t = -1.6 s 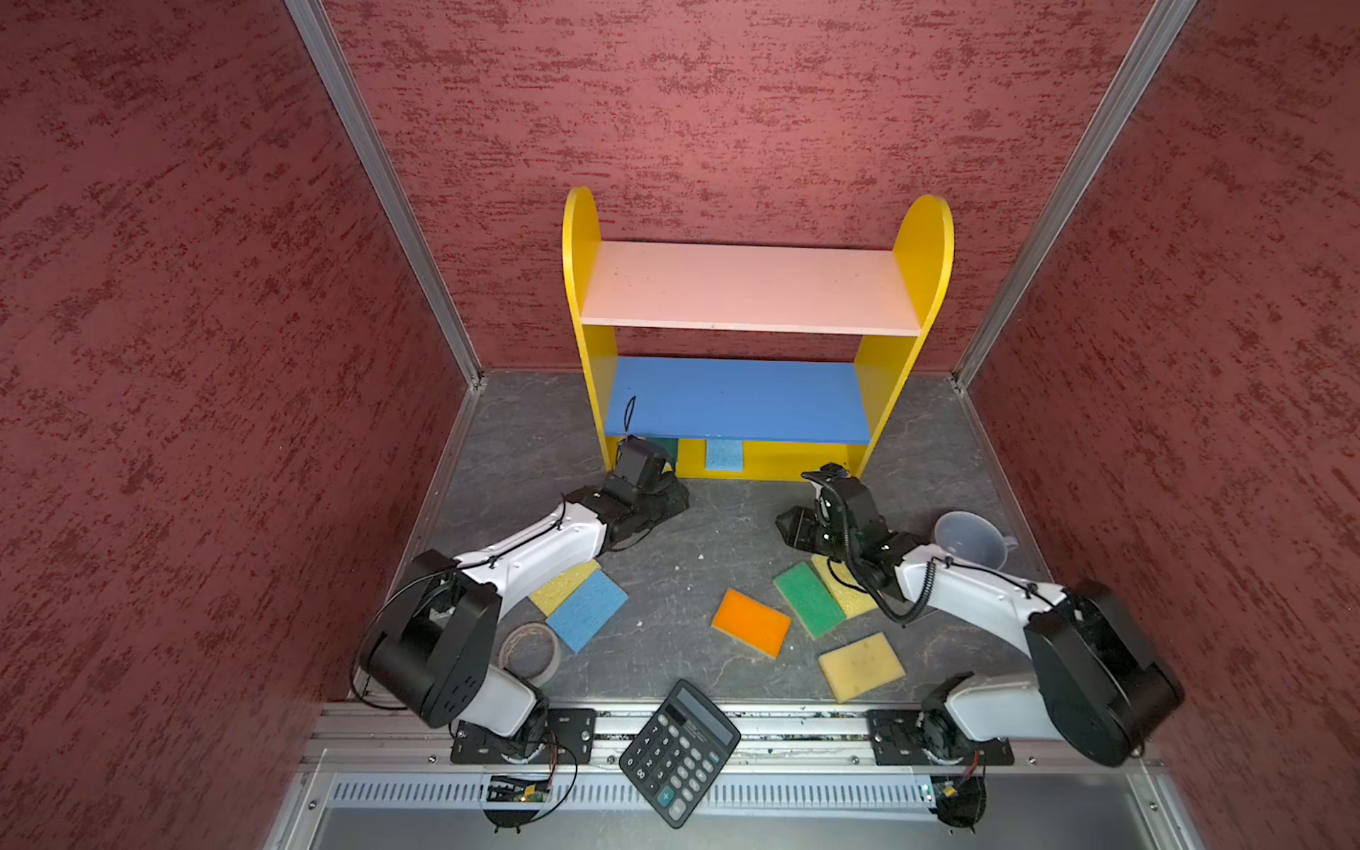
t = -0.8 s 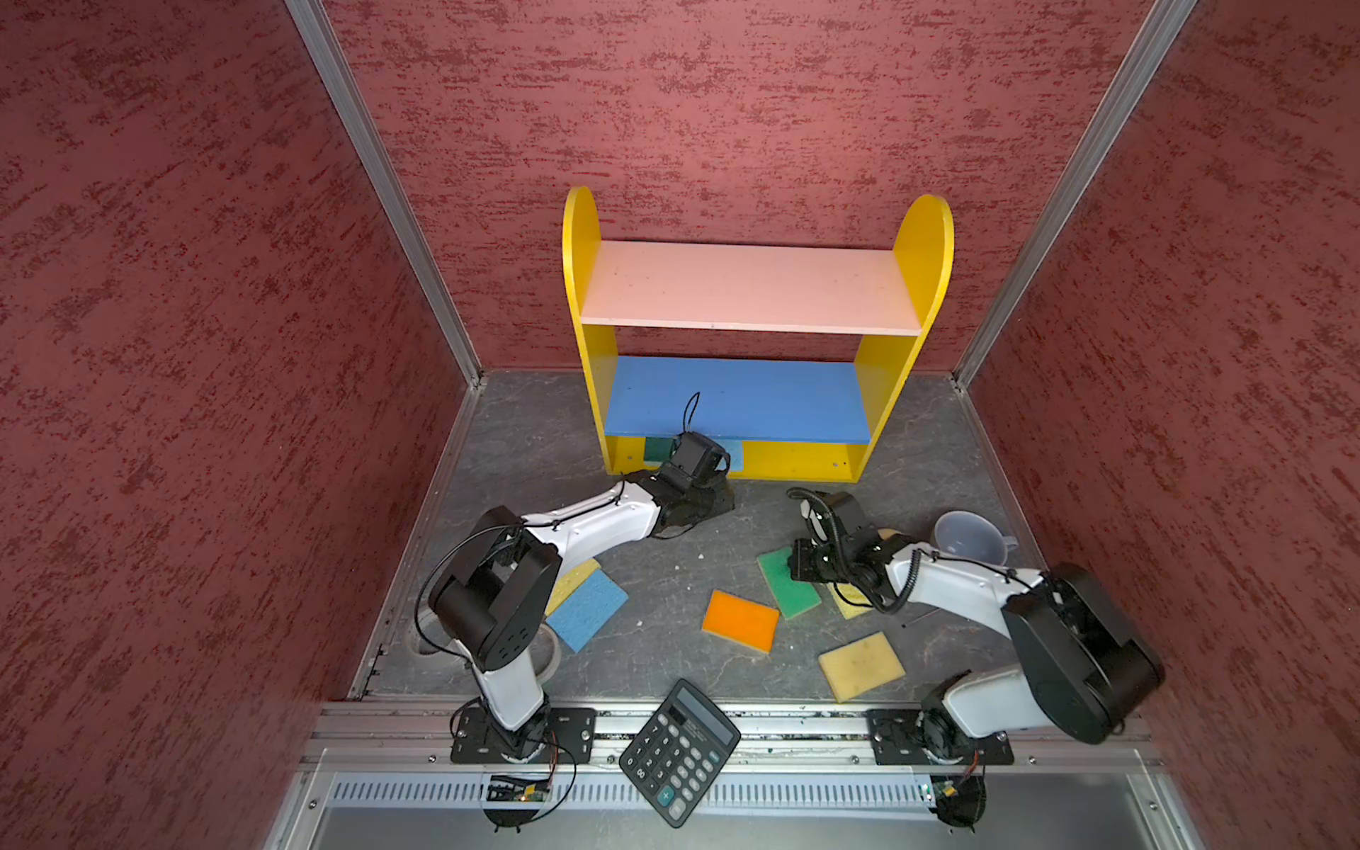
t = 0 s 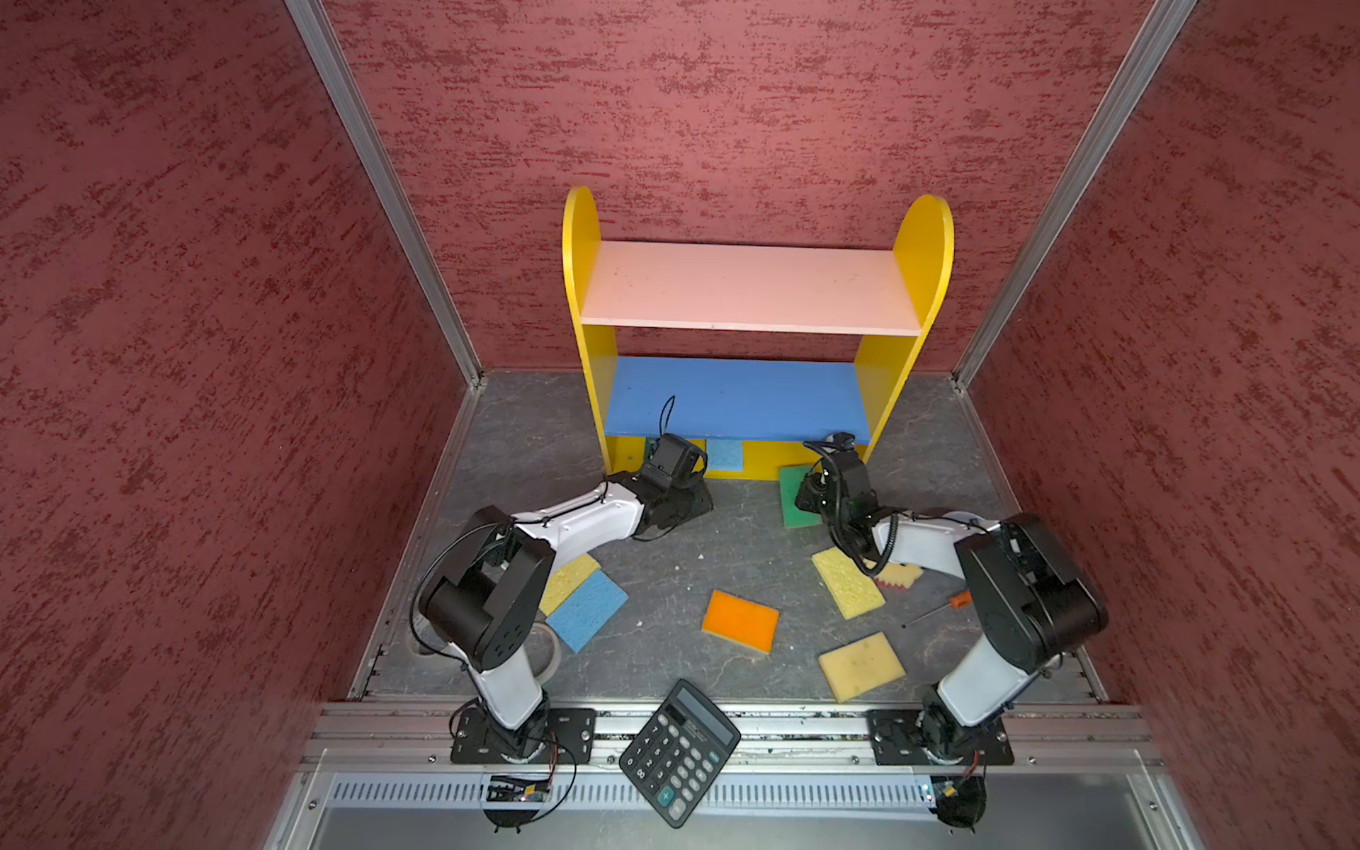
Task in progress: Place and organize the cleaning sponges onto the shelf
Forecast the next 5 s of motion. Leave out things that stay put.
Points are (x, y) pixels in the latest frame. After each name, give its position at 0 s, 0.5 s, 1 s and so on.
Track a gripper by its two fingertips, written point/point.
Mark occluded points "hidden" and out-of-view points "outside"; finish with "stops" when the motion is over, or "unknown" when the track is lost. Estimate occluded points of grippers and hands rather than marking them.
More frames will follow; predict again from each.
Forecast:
green sponge: (801, 497) (800, 489) (799, 482) (799, 482) (800, 480) (801, 472) (800, 467) (799, 463) stops
robot's right gripper: (808, 480)/(808, 480) (808, 461)/(818, 464) (819, 474)/(825, 476) (803, 528)/(803, 528) (796, 519)/(796, 519) (801, 502)/(801, 502) (813, 501)/(813, 501) (801, 486)/(801, 486) (797, 488)/(797, 488) (795, 496)/(795, 496) (794, 484)/(794, 484)

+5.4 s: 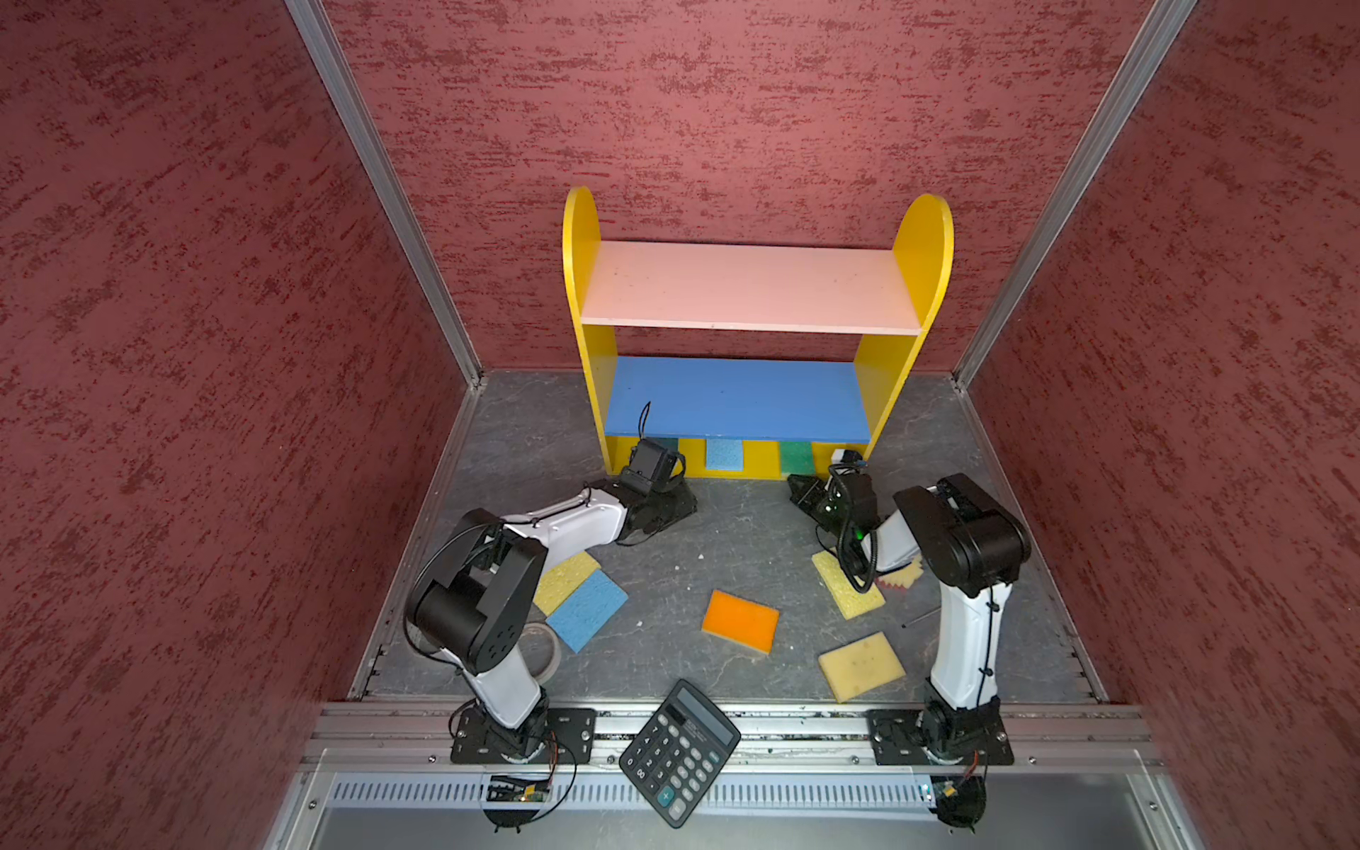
orange sponge: (739, 620) (739, 620) (739, 620) (739, 620) (739, 620) (739, 620) (739, 620) (735, 619) (715, 596) (683, 520) (652, 421)
robot's left gripper: (679, 510)/(695, 501) (678, 509)/(694, 500) (677, 508)/(693, 499) (645, 495)/(664, 483) (630, 489)/(650, 475) (632, 492)/(652, 478) (625, 500)/(646, 484) (632, 496)/(653, 481) (632, 489)/(653, 473) (611, 492)/(632, 476) (581, 510)/(601, 491)
robot's right gripper: (793, 477)/(793, 477) (794, 474)/(795, 475) (798, 486)/(798, 486) (795, 496)/(803, 501) (821, 528)/(836, 534) (741, 568)/(763, 560) (726, 595)/(764, 572) (737, 600)/(766, 580) (721, 591)/(723, 590) (688, 509)/(688, 509) (667, 410)/(667, 410)

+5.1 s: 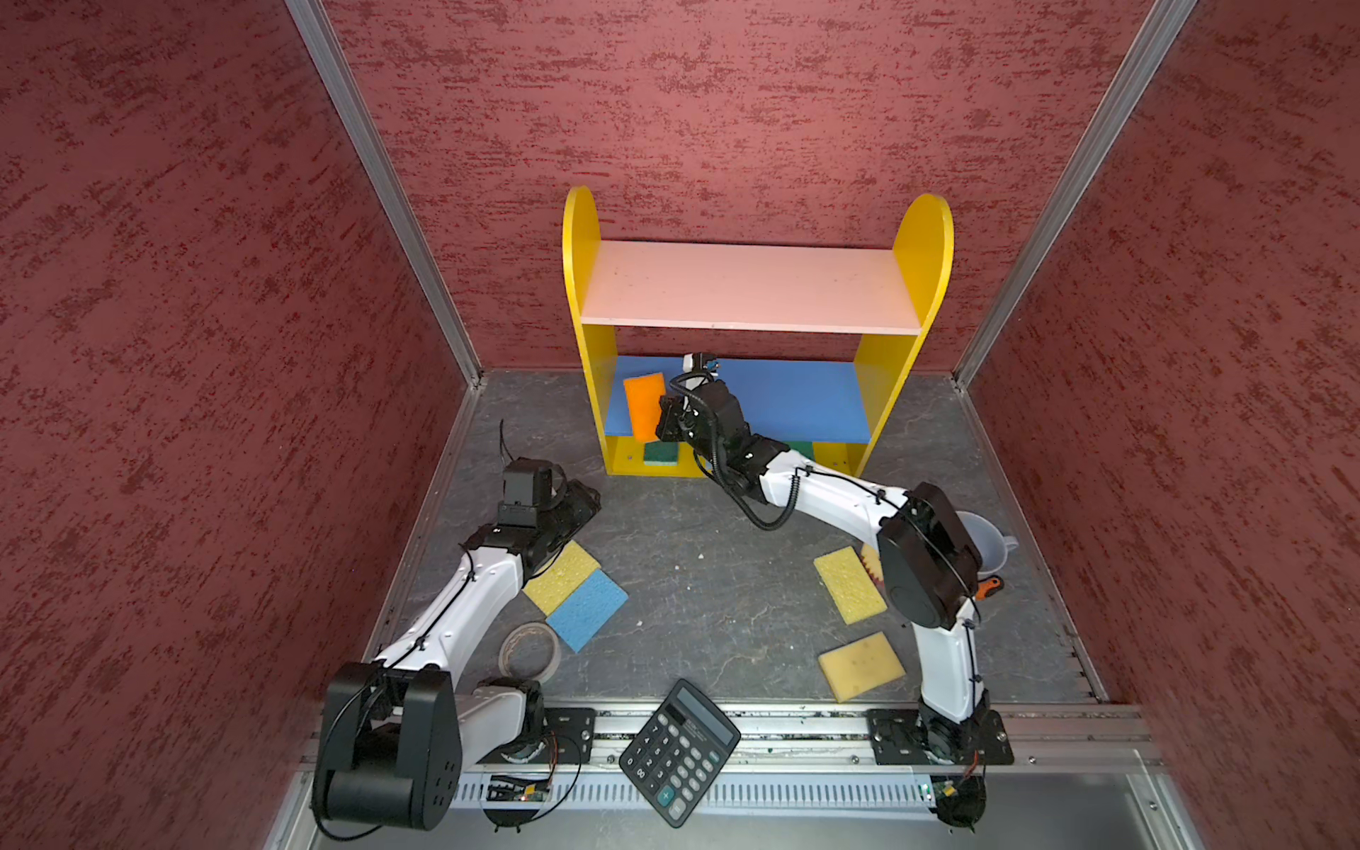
robot's right gripper: (664, 398)/(664, 398) (673, 387)/(673, 387) (674, 385)/(683, 388) (670, 394)/(682, 396) (677, 397)/(680, 397) (679, 395)/(680, 396) (678, 398)/(684, 399) (674, 400)/(692, 404) (680, 399)/(683, 400) (658, 417)/(658, 417) (652, 425)/(652, 425)

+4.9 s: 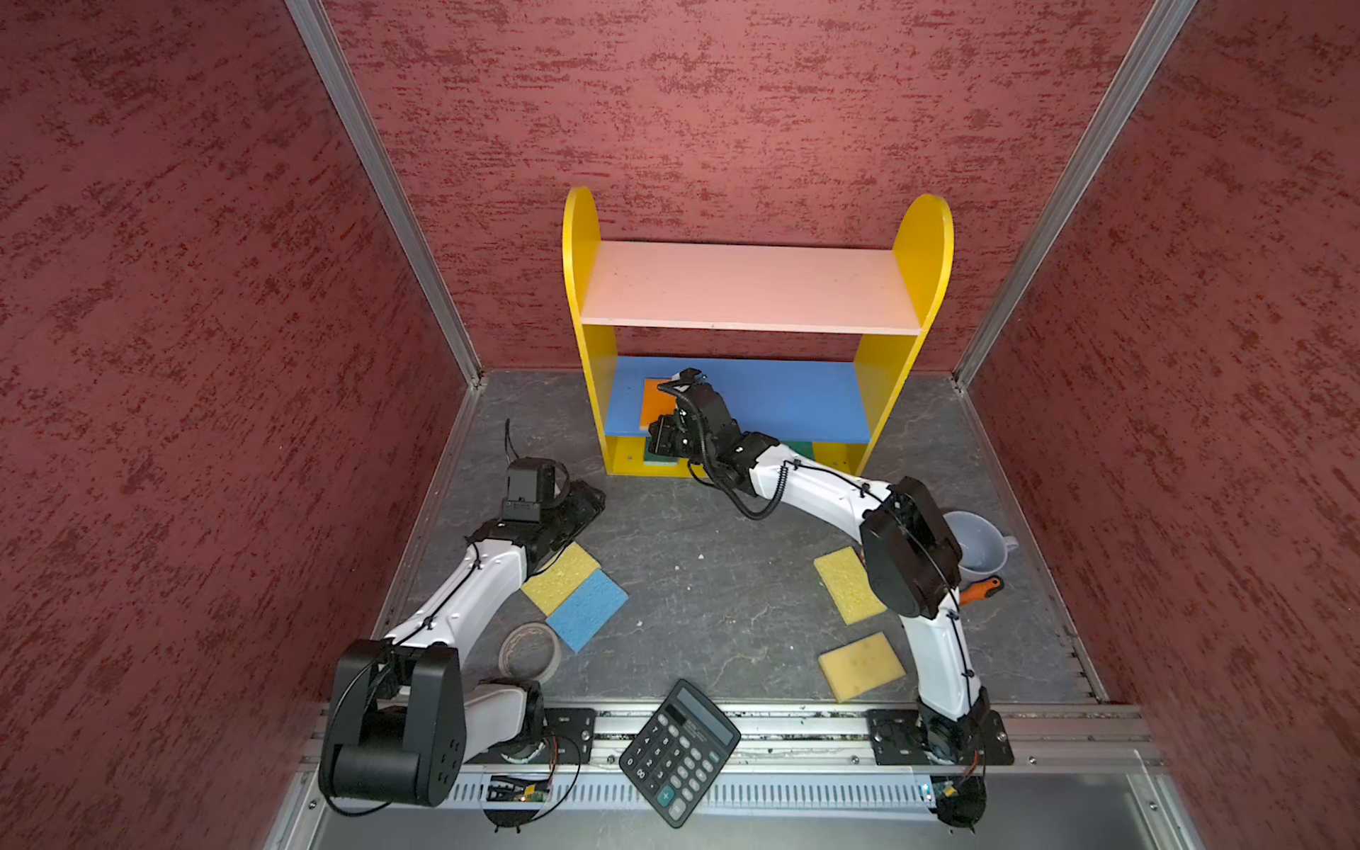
blue sponge: (587, 610) (587, 610) (587, 610) (587, 610) (586, 610) (593, 605) (625, 580) (648, 565) (647, 566) (649, 566) (688, 555)
robot's left gripper: (584, 515)/(604, 495) (585, 516)/(605, 497) (585, 514)/(604, 495) (559, 511)/(579, 489) (537, 541)/(553, 515) (541, 550)/(556, 523) (553, 550)/(570, 524) (575, 545)/(594, 521) (581, 541)/(601, 518) (587, 540)/(607, 518) (597, 539)/(616, 517)
robot's right gripper: (653, 426)/(653, 426) (653, 419)/(653, 419) (650, 418)/(650, 418) (624, 471)/(627, 470) (584, 579)/(592, 571) (586, 594)/(593, 587) (663, 556)/(669, 553) (703, 557)/(708, 553) (651, 539)/(662, 533) (655, 565)/(666, 560) (707, 552)/(718, 546)

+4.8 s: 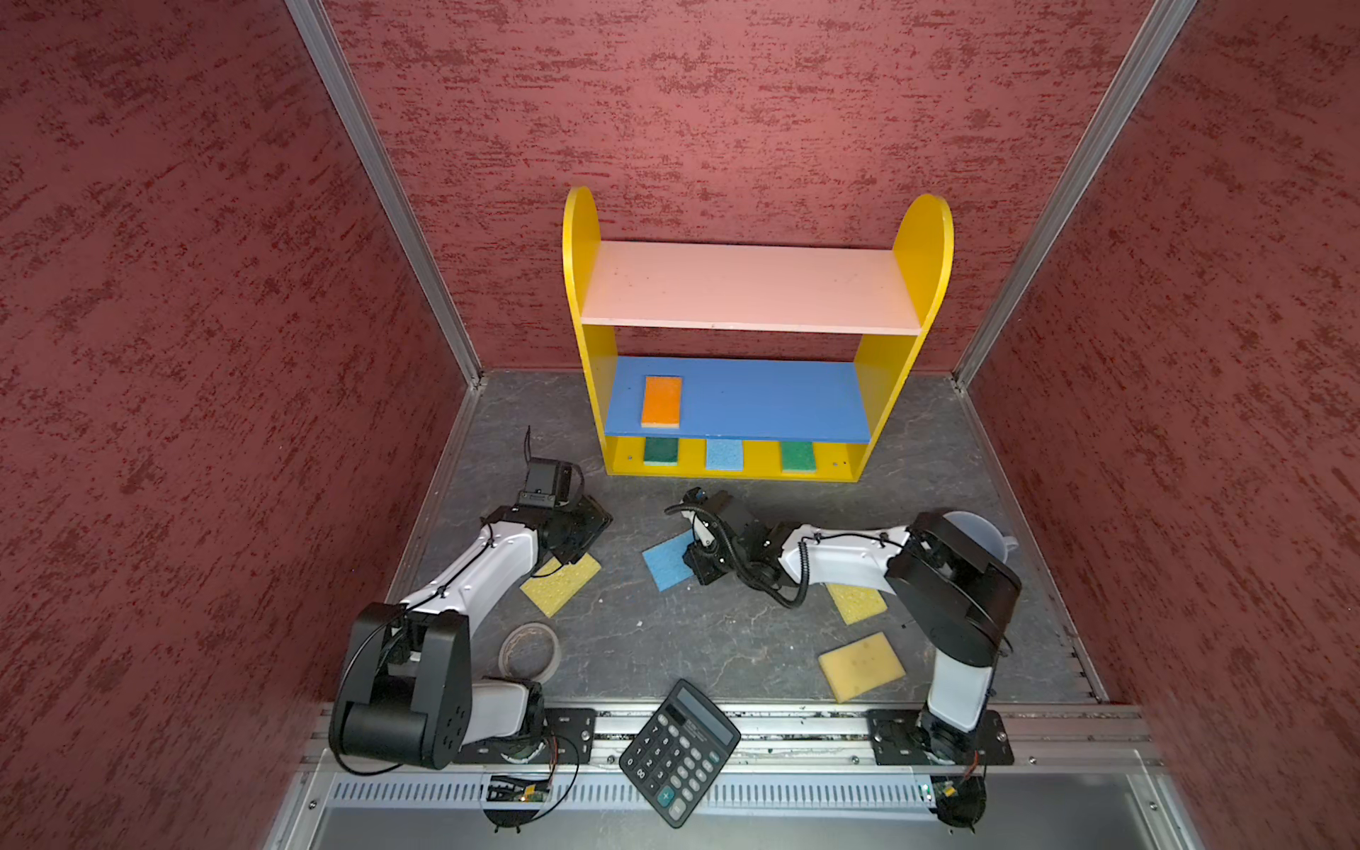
blue sponge: (678, 559) (699, 550) (703, 548) (699, 542) (704, 536) (709, 533) (717, 527) (730, 487) (730, 429) (727, 404) (727, 402)
robot's left gripper: (592, 540)/(611, 518) (601, 540)/(621, 518) (622, 546)/(643, 527) (651, 546)/(671, 530) (681, 549)/(700, 535) (688, 549)/(707, 535) (671, 534)/(693, 521) (615, 491)/(643, 473) (582, 477)/(622, 447) stops
robot's right gripper: (686, 559)/(696, 553) (708, 550)/(724, 542) (713, 574)/(728, 569) (708, 549)/(729, 551) (701, 527)/(721, 530) (717, 530)/(725, 532) (729, 529)/(729, 529) (745, 482)/(745, 482) (747, 421)/(747, 421) (740, 398)/(740, 398) (741, 400)/(741, 400)

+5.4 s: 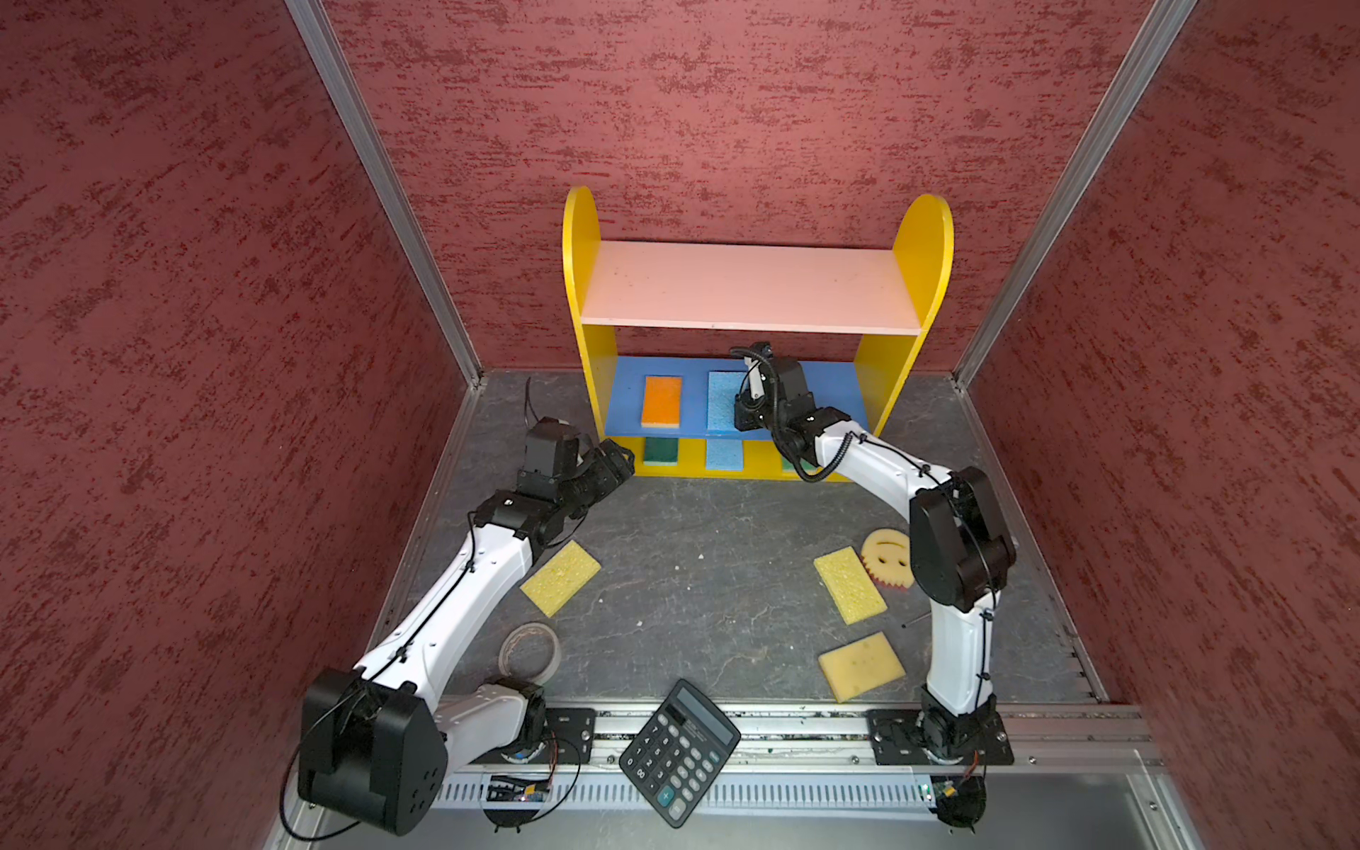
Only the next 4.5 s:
robot's left gripper: (598, 483)/(631, 455) (602, 483)/(636, 456) (599, 481)/(634, 454) (593, 480)/(628, 452) (583, 483)/(618, 454) (582, 483)/(618, 454) (581, 483)/(617, 453) (580, 487)/(616, 457) (580, 487)/(616, 457) (568, 494)/(602, 466)
robot's right gripper: (743, 397)/(743, 397) (743, 396)/(750, 395) (743, 392)/(755, 391) (722, 391)/(732, 390) (720, 406)/(728, 405) (723, 408)/(730, 406) (735, 411)/(735, 411) (735, 434)/(735, 434) (743, 430)/(743, 430) (741, 445)/(741, 445)

